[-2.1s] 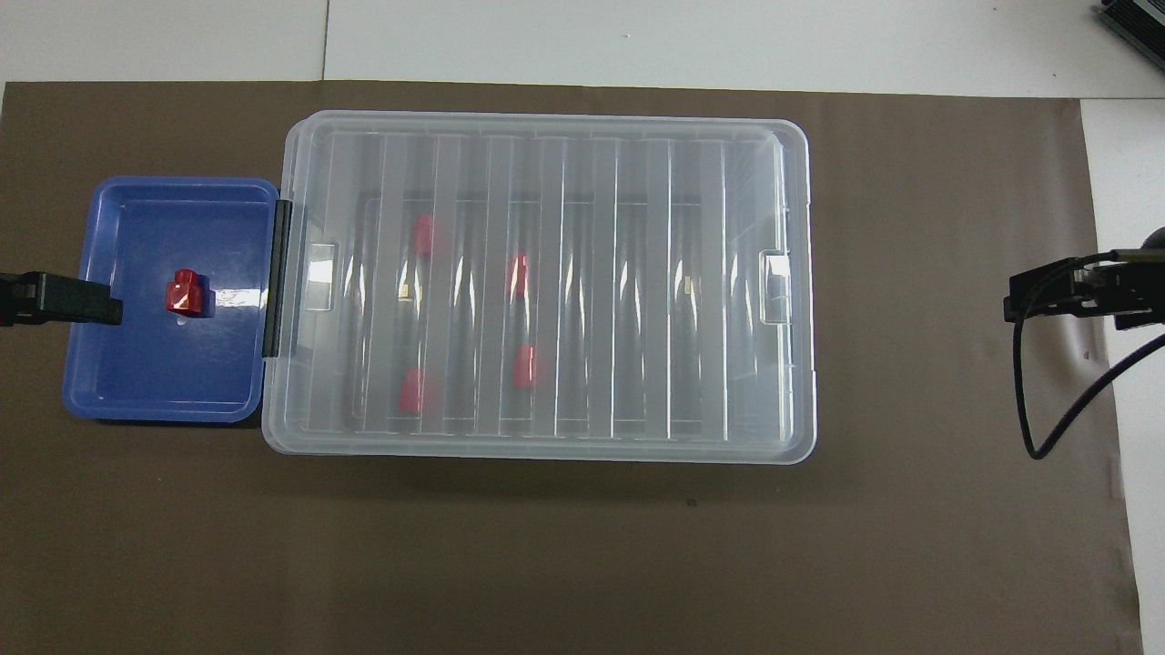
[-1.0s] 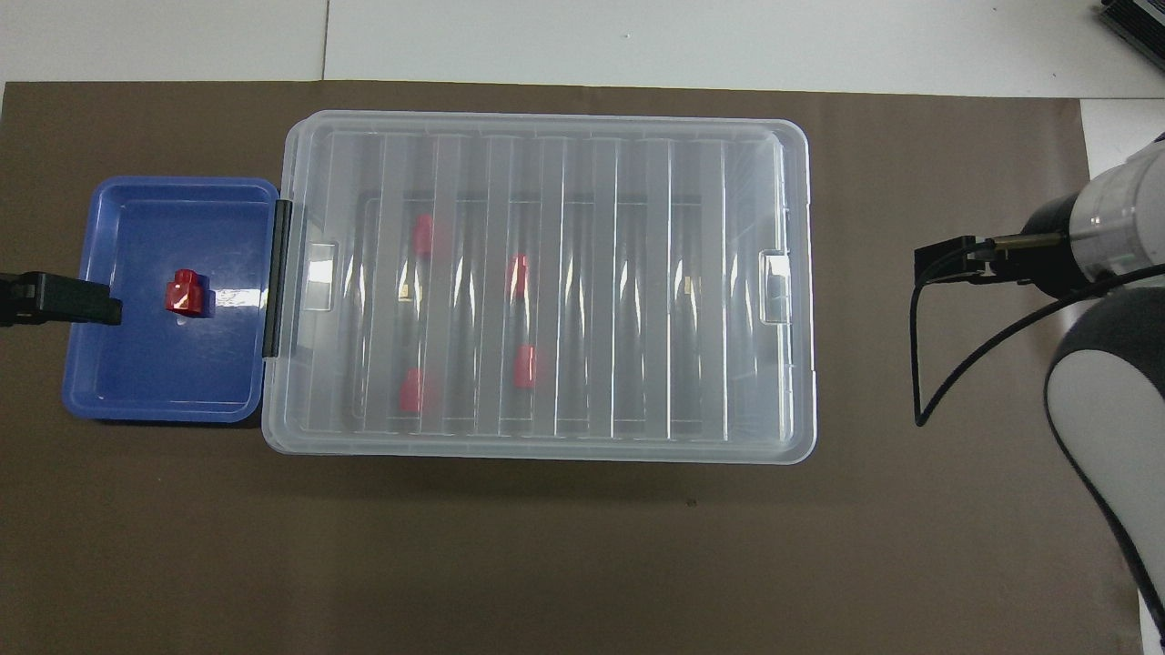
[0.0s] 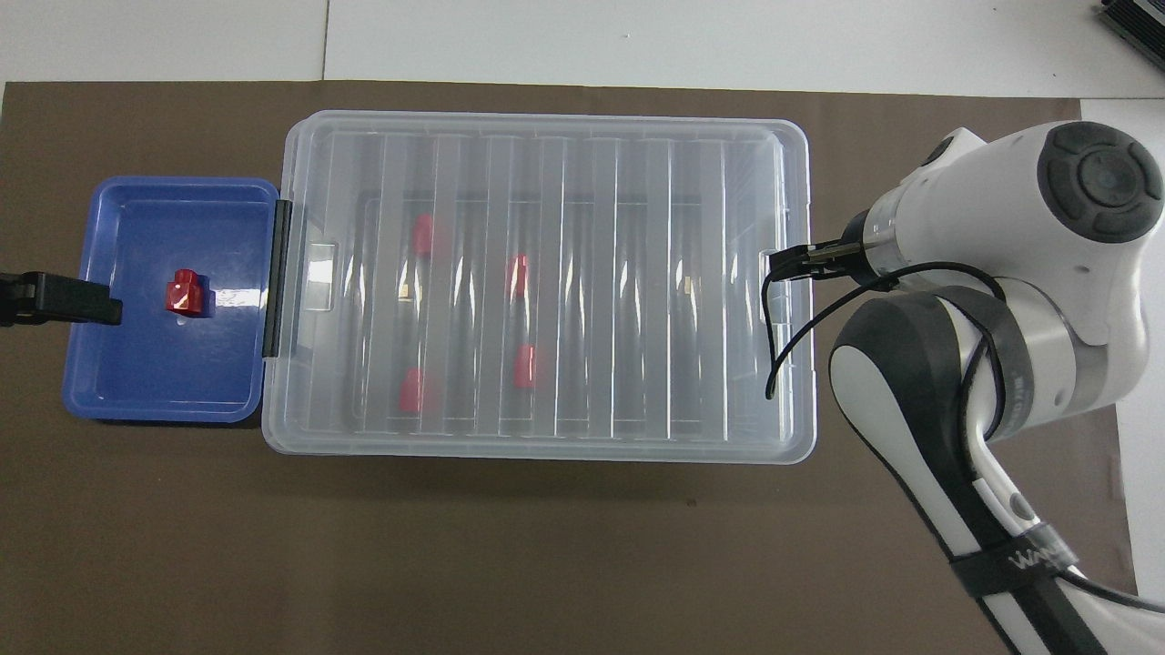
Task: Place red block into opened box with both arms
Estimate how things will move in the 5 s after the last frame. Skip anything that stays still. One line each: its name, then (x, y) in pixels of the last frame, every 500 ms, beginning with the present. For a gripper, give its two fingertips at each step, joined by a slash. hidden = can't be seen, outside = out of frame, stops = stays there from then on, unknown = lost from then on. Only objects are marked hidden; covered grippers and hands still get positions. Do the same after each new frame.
clear plastic lid: (542, 286) (542, 286) (559, 285) (595, 284) (632, 284) (661, 284) (684, 284) (694, 282) (697, 284) (710, 286) (723, 287)
robot's left gripper: (107, 309)/(5, 312) (107, 309)/(5, 312) (106, 309)/(3, 312) (105, 309)/(2, 312) (94, 310)/outside (93, 310)/outside (93, 310)/outside (77, 292)/outside (92, 270)/outside (132, 280)/(54, 286) (188, 277)/(121, 283)
robot's right gripper: (863, 261)/(786, 269) (850, 274)/(776, 283) (867, 276)/(794, 284) (915, 268)/(838, 276) (954, 274)/(876, 277) (975, 276)/(897, 278) (1005, 280)/(924, 280) (1015, 284)/(934, 283) (1022, 287)/(940, 285) (1031, 287)/(949, 285) (1050, 289)/(968, 287)

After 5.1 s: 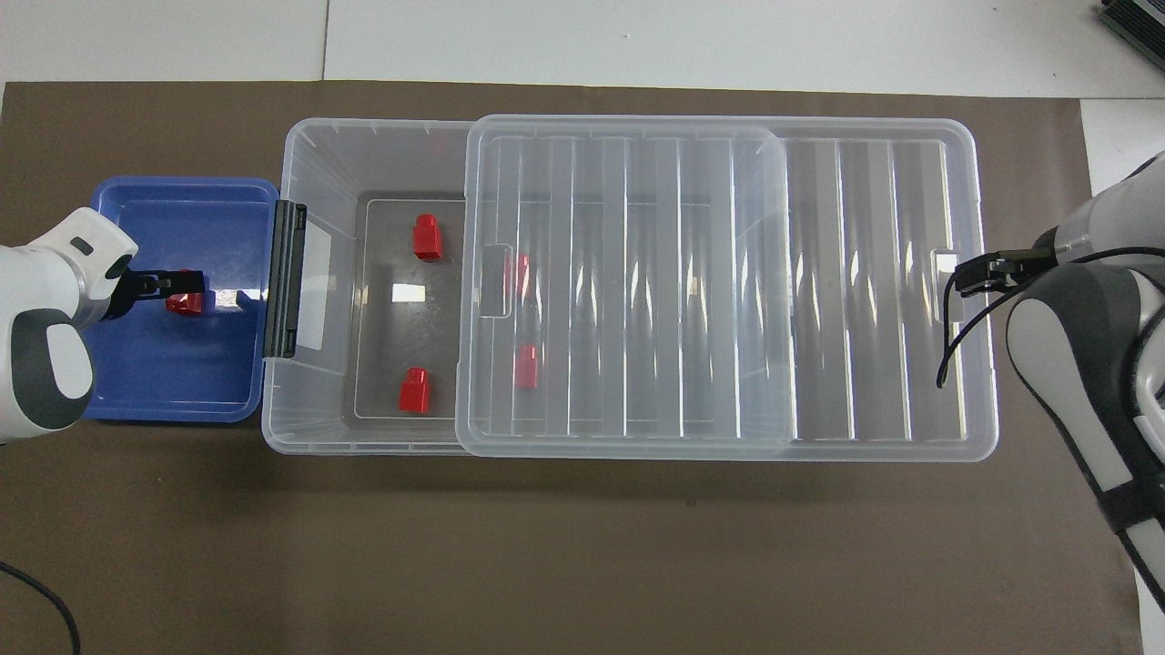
red block: (184, 293) (184, 293) (184, 293) (181, 291) (144, 271) (179, 242) (294, 249) (361, 282) (385, 292) (397, 294) (402, 295)
robot's left gripper: (192, 279)/(126, 285) (192, 281)/(145, 285) (196, 285)/(150, 289) (187, 285)/(163, 287) (152, 265)/(127, 268) (174, 221)/(144, 231) (318, 229)/(288, 239) (369, 265)/(344, 273) (392, 279)/(368, 285) (406, 283)/(383, 289) (405, 283)/(382, 288)
robot's right gripper: (1051, 289)/(968, 287) (1053, 273)/(967, 261) (1115, 305)/(1018, 284) (1130, 318)/(1029, 299) (1125, 317)/(1024, 300) stops

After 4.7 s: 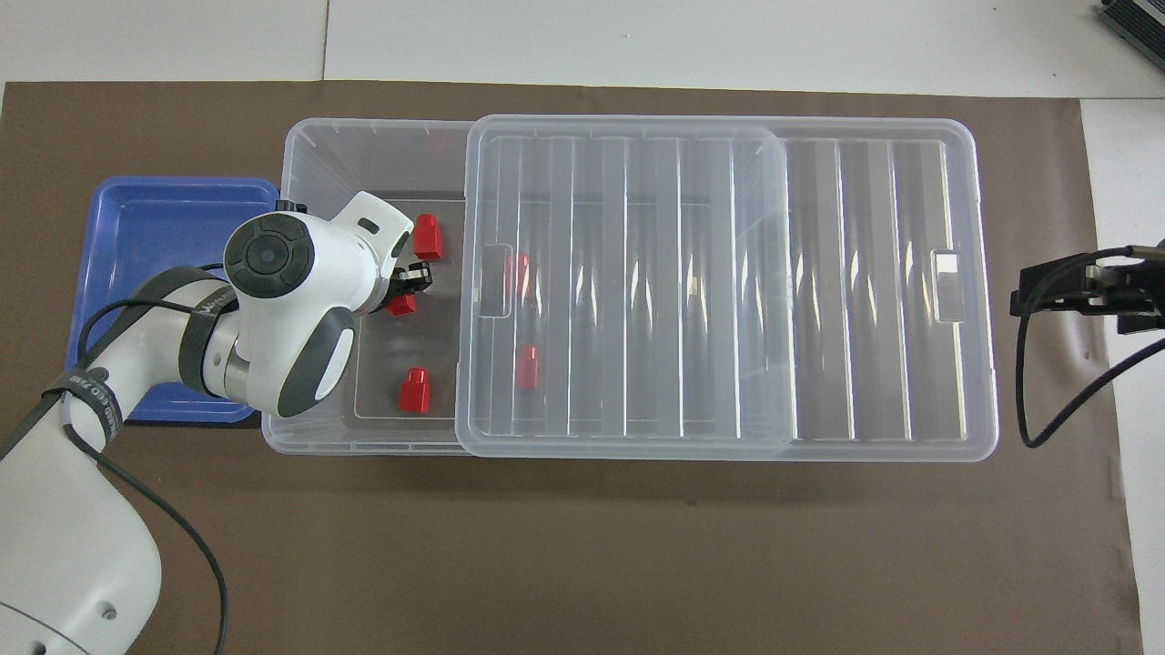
clear plastic lid: (725, 287) (725, 287) (725, 287) (725, 287) (725, 287) (725, 287) (725, 287) (725, 287) (699, 287) (637, 287) (596, 286)
robot's left gripper: (405, 283)/(383, 289) (405, 283)/(382, 288) (412, 282)/(372, 292) (388, 266)/(333, 283) (316, 241)/(233, 272) (81, 285)/outside (102, 294)/outside (167, 296)/(68, 303) (148, 294)/(47, 302) (142, 291)/(38, 300) (138, 291)/(32, 299)
robot's right gripper: (1119, 321)/(1018, 304) (1118, 321)/(1018, 304) (1118, 321)/(1018, 304) (1118, 321)/(1018, 304) (1118, 321)/(1018, 305) (1111, 299)/(1038, 291) (1070, 265)/(1069, 265) (1014, 251)/(1013, 251) (962, 246)/(961, 246) (898, 246)/(898, 246) (860, 250)/(859, 250)

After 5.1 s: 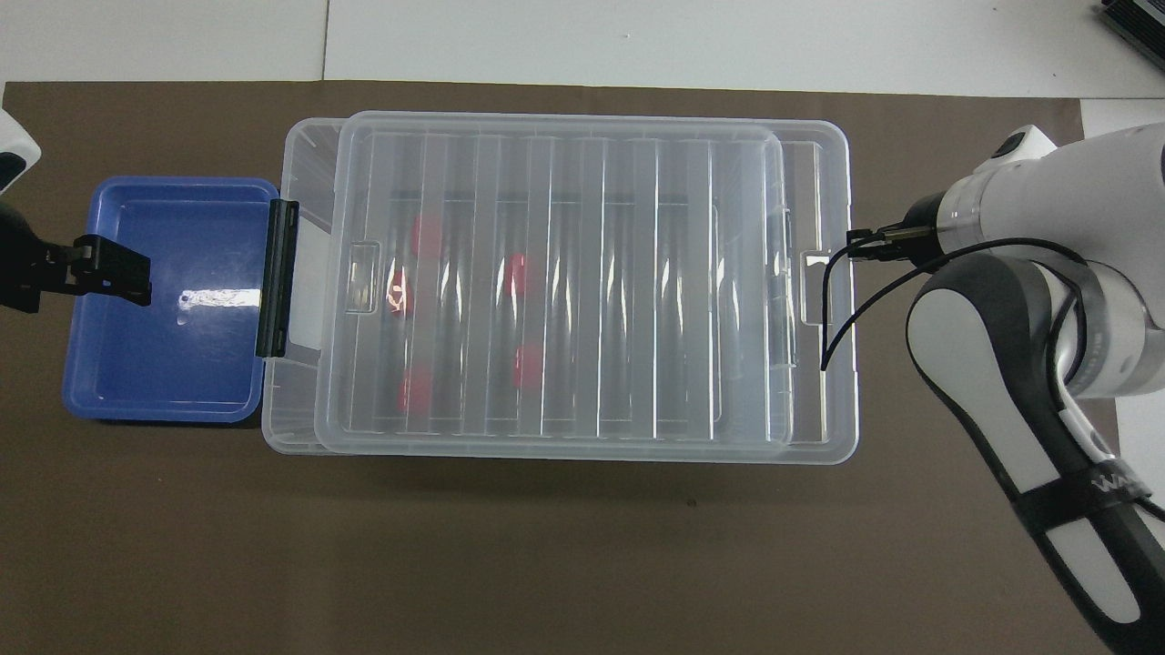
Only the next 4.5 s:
clear plastic lid: (590, 286) (563, 286) (550, 286) stops
robot's right gripper: (855, 251)/(854, 251) (829, 252)/(828, 252) (814, 251)/(814, 251) (849, 242)/(848, 242) (981, 261)/(921, 261) (1117, 318)/(1013, 310) (1112, 329)/(1009, 320) (1129, 335)/(1027, 325) stops

